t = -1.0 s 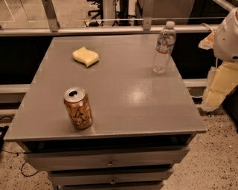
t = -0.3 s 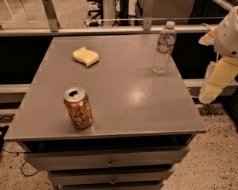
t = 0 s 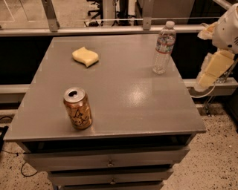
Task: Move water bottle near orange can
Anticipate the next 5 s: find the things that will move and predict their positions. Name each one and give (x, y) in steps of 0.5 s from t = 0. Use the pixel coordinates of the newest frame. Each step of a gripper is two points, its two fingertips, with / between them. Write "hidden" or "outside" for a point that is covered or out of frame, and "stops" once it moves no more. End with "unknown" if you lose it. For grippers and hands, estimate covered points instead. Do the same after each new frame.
clear plastic water bottle: (164, 49) (164, 49) (164, 49) (164, 48) (161, 48) (158, 49) (156, 49) (139, 63) (117, 75) (106, 82) (101, 87)
robot gripper with yellow fingers: (198, 89)/(199, 35) (187, 74)/(195, 29) (174, 63)/(186, 27) (165, 53)/(173, 36) (159, 51)/(165, 40) (156, 53)/(161, 42) (155, 55)/(160, 42) (139, 71)/(143, 55) (119, 84)/(121, 65) (108, 92)/(109, 72) (104, 98)/(103, 76)

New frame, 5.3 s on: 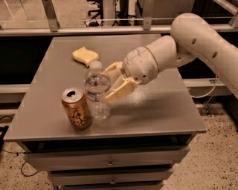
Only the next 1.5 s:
robot gripper with yellow fingers: (101, 101)/(99, 79) (110, 105)/(100, 73) (118, 110)/(101, 68) (124, 112)/(102, 64)

